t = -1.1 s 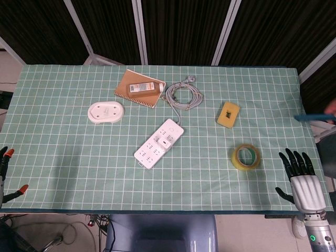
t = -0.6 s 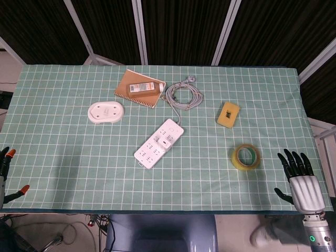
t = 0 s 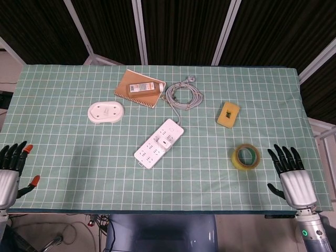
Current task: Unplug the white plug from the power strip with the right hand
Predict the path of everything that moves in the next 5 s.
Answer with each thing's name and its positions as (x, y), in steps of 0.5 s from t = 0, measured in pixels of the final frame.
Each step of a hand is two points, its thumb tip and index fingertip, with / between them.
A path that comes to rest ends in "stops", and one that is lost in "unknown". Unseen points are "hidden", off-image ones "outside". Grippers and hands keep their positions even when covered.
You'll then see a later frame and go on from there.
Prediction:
left robot hand: (38, 176)/(32, 145) (86, 163)/(96, 140) (129, 169)/(143, 151) (138, 171)/(152, 154) (140, 173)/(152, 158) stops
right robot hand: (268, 184)/(268, 150) (243, 174)/(235, 140) (211, 169)/(192, 137) (190, 162)/(171, 135) (172, 153)/(157, 136) (167, 150)/(152, 134) (165, 148)/(151, 133) (167, 148)/(156, 135) stops

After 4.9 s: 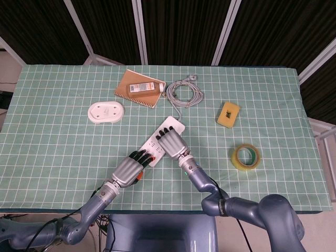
left robot hand: (142, 173)/(154, 158) (142, 173)/(154, 159) (143, 174)/(156, 160) (143, 175)/(156, 161) (144, 175)/(157, 161) (145, 174)/(158, 161) (145, 174)/(157, 161) (144, 171)/(156, 156) (141, 161)/(151, 142) (122, 154)/(128, 129) (93, 161)/(94, 133)
right robot hand: (166, 146)/(156, 137) (166, 146)/(156, 137) (167, 146)/(158, 137) (168, 146)/(158, 138) (168, 147)/(159, 138) (170, 148)/(160, 140) (169, 147)/(158, 139) (169, 144)/(159, 134) (177, 140)/(168, 128) (197, 139)/(190, 123) (214, 141)/(207, 117)

